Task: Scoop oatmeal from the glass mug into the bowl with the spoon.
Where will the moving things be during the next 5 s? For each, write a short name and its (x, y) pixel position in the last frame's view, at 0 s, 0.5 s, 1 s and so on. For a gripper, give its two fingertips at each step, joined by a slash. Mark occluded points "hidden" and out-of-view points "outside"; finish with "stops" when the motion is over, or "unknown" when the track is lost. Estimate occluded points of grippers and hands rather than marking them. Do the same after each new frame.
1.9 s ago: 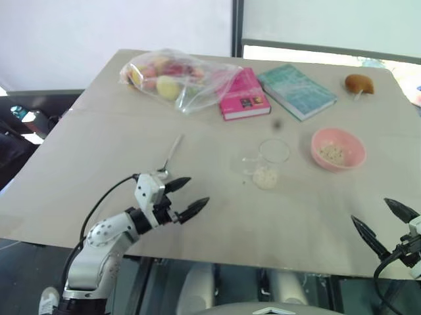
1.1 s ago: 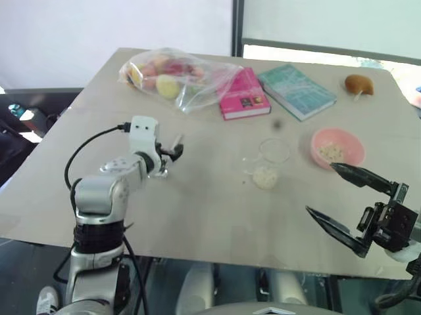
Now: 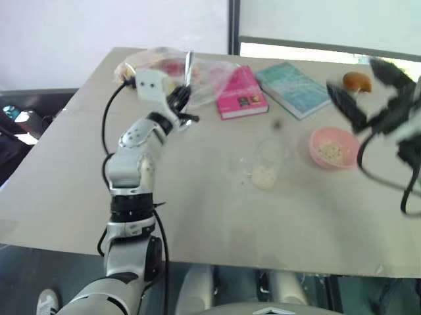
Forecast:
metal spoon: (186, 92) (249, 68) (254, 75) (310, 79) (318, 76) (322, 81) (314, 86) (306, 91) (290, 91) (266, 121) (269, 130)
glass mug with oatmeal: (268, 164) (268, 164) (268, 164) (268, 164) (268, 164) (253, 176) (250, 163) (248, 150) (247, 141) (254, 135) (259, 134)
left gripper: (185, 85)/(190, 87) (249, 62)/(253, 66) (252, 67)/(259, 78) (218, 132)/(231, 145) (235, 152)/(247, 168) (244, 150)/(247, 154) (239, 139)/(242, 143) (234, 128)/(237, 132) (231, 121)/(234, 126) (240, 111)/(243, 116) (246, 109)/(248, 115)
right gripper: (327, 82)/(370, 59) (243, 43)/(258, 42) (249, 45)/(262, 45) (320, 50)/(328, 49) (332, 44)/(339, 43) (332, 52)/(340, 51) (322, 56)/(330, 54) (311, 60)/(320, 58) (289, 60)/(299, 57) (259, 98)/(267, 95) (262, 108)/(269, 105)

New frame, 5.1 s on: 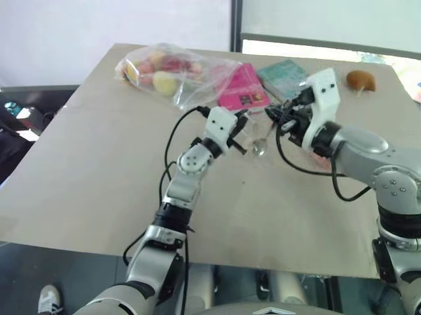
metal spoon: (270, 130) (272, 121) (265, 131) (271, 131) (275, 128) (276, 125) (276, 123) (290, 116) (296, 117) (301, 118) (305, 119)
glass mug with oatmeal: (261, 134) (253, 129) (262, 129) (262, 128) (264, 128) (264, 127) (258, 125) (268, 125) (271, 128) (272, 129) (273, 132)
left gripper: (247, 110)/(249, 116) (241, 103)/(244, 109) (250, 107)/(252, 113) (248, 105)/(251, 112) (249, 105)/(252, 111) (249, 104)/(252, 110) (245, 101)/(249, 107) (251, 102)/(255, 108) (254, 103)/(257, 108) (255, 105)/(259, 110) (255, 108)/(258, 113)
right gripper: (264, 108)/(271, 105) (279, 98)/(285, 96) (254, 114)/(259, 109) (257, 119)/(272, 107) (266, 113)/(277, 105) (270, 107)/(277, 102) (274, 102)/(281, 100) (295, 95)/(303, 93) (303, 96)/(310, 94) (310, 97)/(318, 95) (318, 99)/(326, 97)

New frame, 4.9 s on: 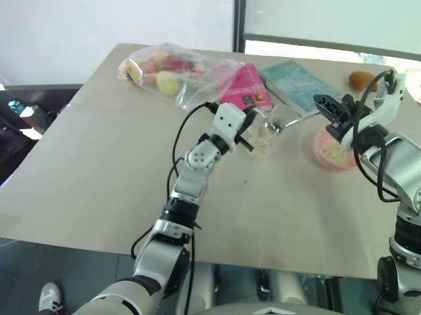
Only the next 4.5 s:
metal spoon: (302, 118) (320, 125) (345, 129) (368, 133) (351, 127) (334, 121) (296, 124) (236, 125) (223, 130) (222, 136)
glass mug with oatmeal: (272, 130) (274, 139) (282, 142) (282, 141) (281, 141) (280, 141) (266, 138) (231, 134) (220, 137) (214, 142)
left gripper: (254, 106)/(257, 111) (259, 117)/(262, 121) (268, 119)/(271, 123) (267, 117)/(270, 122) (266, 117)/(269, 122) (265, 117)/(268, 123) (249, 116)/(253, 121) (211, 118)/(217, 121) (193, 131)/(203, 138) (180, 147)/(195, 159)
right gripper: (314, 97)/(322, 95) (337, 105)/(344, 104) (368, 112)/(376, 111) (393, 119)/(399, 117) (369, 109)/(375, 108) (344, 99)/(352, 98) (317, 120)/(328, 112) (293, 168)/(315, 143) (295, 190)/(319, 164) (304, 207)/(328, 181)

